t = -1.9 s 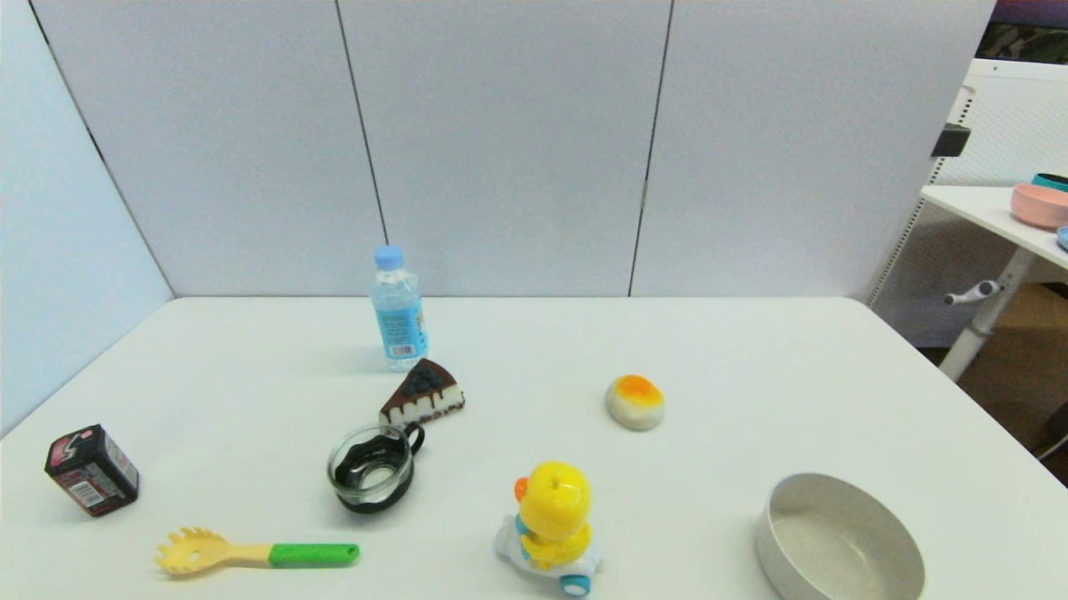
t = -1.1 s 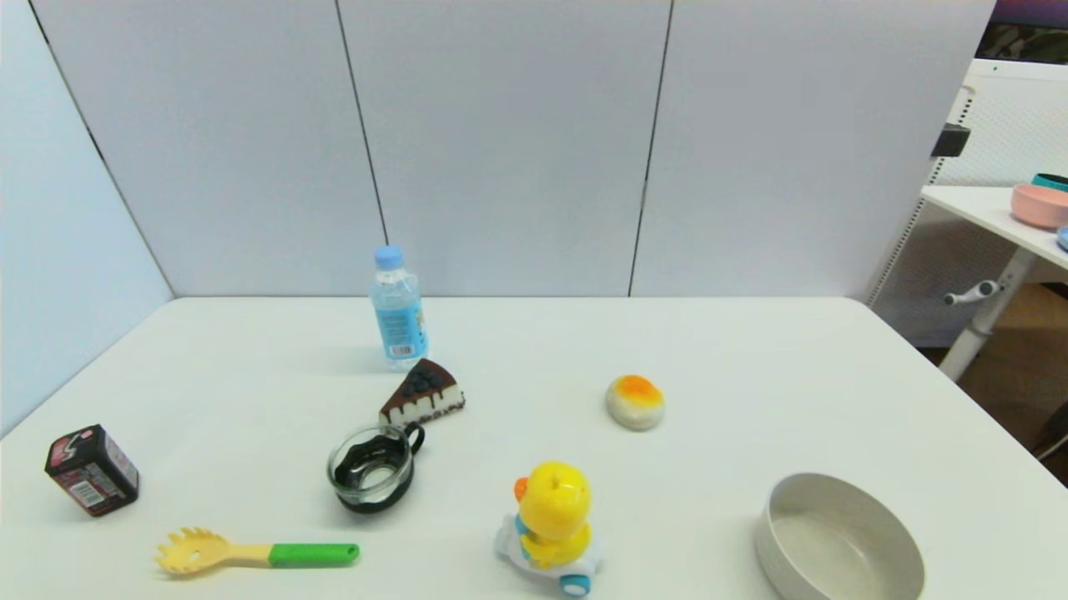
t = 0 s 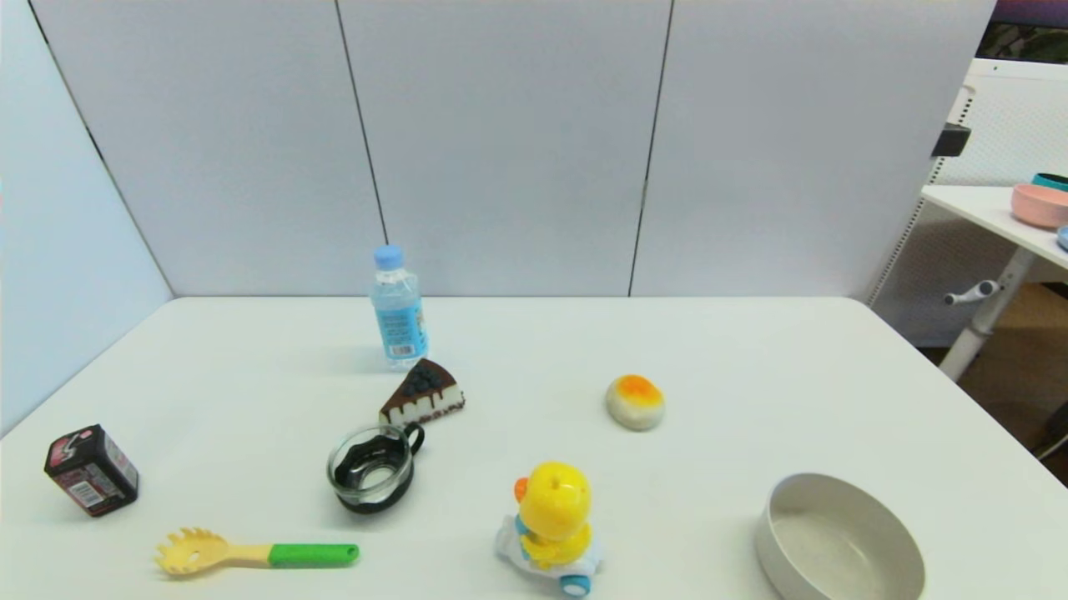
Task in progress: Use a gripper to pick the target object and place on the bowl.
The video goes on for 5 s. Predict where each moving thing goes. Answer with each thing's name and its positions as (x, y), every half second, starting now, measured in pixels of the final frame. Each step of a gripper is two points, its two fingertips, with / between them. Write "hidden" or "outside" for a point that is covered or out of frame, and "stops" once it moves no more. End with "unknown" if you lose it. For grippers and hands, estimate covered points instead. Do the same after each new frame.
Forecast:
robot's right gripper: outside (481, 163)/(569, 95) (534, 491)/(556, 369) (588, 573)/(591, 443) (571, 569)/(585, 440) (539, 580)/(573, 457) (524, 564)/(560, 451) (523, 569)/(558, 458) (521, 568)/(556, 458) (522, 568)/(557, 459) (532, 535)/(549, 482)

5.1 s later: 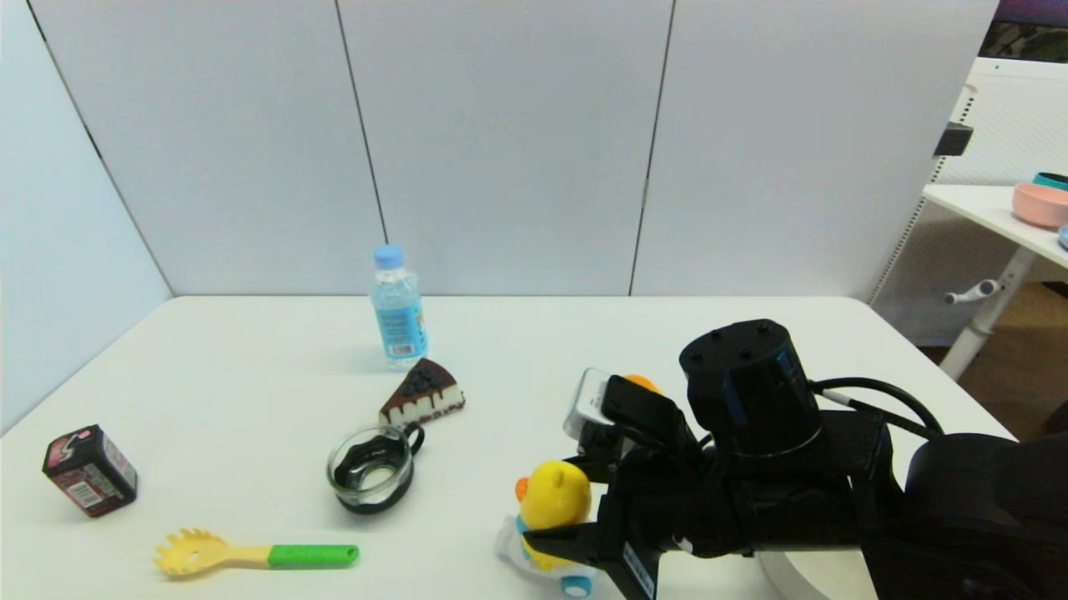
yellow toy duck on white scooter: (552, 528) (552, 505) (569, 410) (719, 344) (809, 411) (871, 472) (884, 505) (882, 521) (870, 526) (857, 529) (854, 534)
robot's right gripper: (532, 535)/(548, 483) (530, 510)/(548, 460) (548, 408)/(569, 367) (700, 335)/(714, 297) (843, 403)/(854, 362) (881, 485)/(880, 436) (894, 520)/(889, 465) (886, 529)/(879, 474) (875, 544)/(865, 488) (856, 536)/(847, 483) (852, 545)/(842, 492)

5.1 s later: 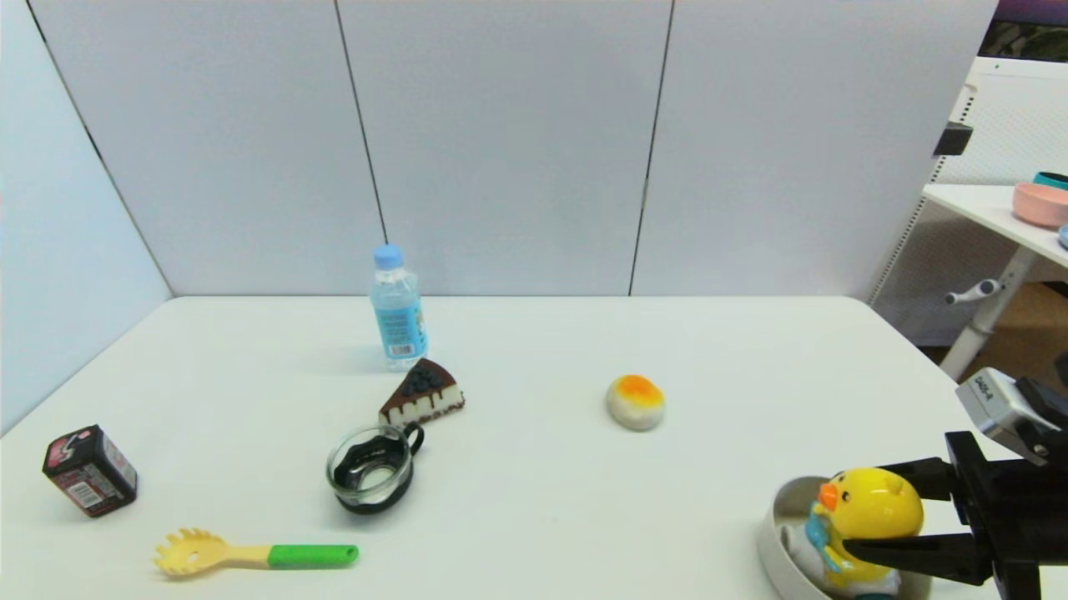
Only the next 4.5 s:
robot's right gripper: (851, 547)/(842, 494) (854, 568)/(839, 482) (865, 536)/(848, 437) (947, 366)/(914, 274) (1034, 229)/outside outside outside outside outside outside

